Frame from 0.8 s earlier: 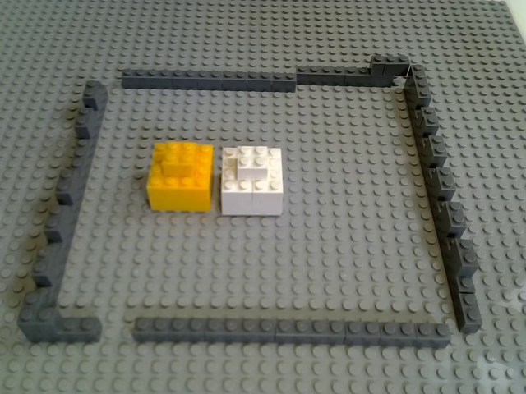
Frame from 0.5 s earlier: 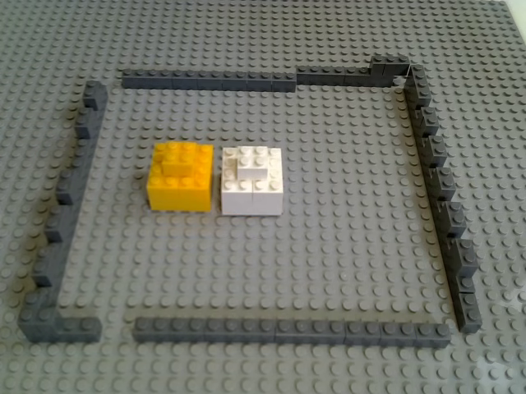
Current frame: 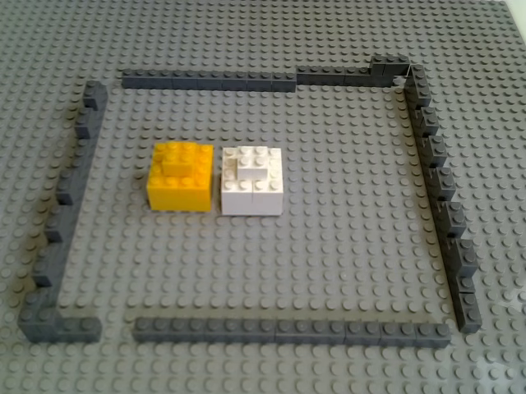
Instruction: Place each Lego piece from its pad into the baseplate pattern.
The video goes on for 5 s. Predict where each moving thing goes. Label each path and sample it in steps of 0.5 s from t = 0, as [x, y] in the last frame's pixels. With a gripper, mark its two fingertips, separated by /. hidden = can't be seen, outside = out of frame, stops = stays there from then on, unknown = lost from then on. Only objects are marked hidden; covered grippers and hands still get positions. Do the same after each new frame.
white Lego block: hidden hidden hidden hidden hidden hidden hidden hidden [29, 237] [70, 149] [87, 130]
left blue gripper: outside outside outside outside outside outside outside [0, 259]/[21, 250] [0, 224]/[22, 228] [37, 120]/[77, 134] [56, 102]/[100, 114]

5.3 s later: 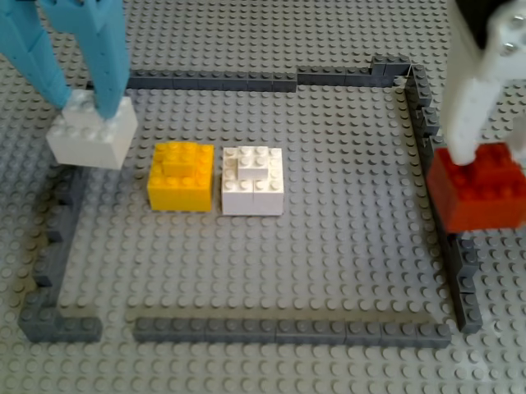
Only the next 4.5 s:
white Lego block: [92, 132] [102, 146] [108, 159] [114, 165] [113, 171] [112, 176] [112, 181] stops
red Lego block: [481, 188] [353, 163] [326, 172] [319, 178] [321, 179] [327, 181] [335, 182] stops
left blue gripper: [64, 106]/[107, 117] [76, 121]/[118, 132] [85, 134]/[127, 146] [91, 140]/[133, 154] [90, 147]/[133, 160] [85, 172]/[133, 187] [80, 206]/[135, 227] outside outside outside
right white gripper: [463, 163]/[518, 160] [339, 139]/[381, 143] [311, 148]/[352, 153] [303, 154]/[343, 159] [302, 156]/[352, 161] [311, 156]/[365, 156] [325, 155]/[376, 149] outside outside outside

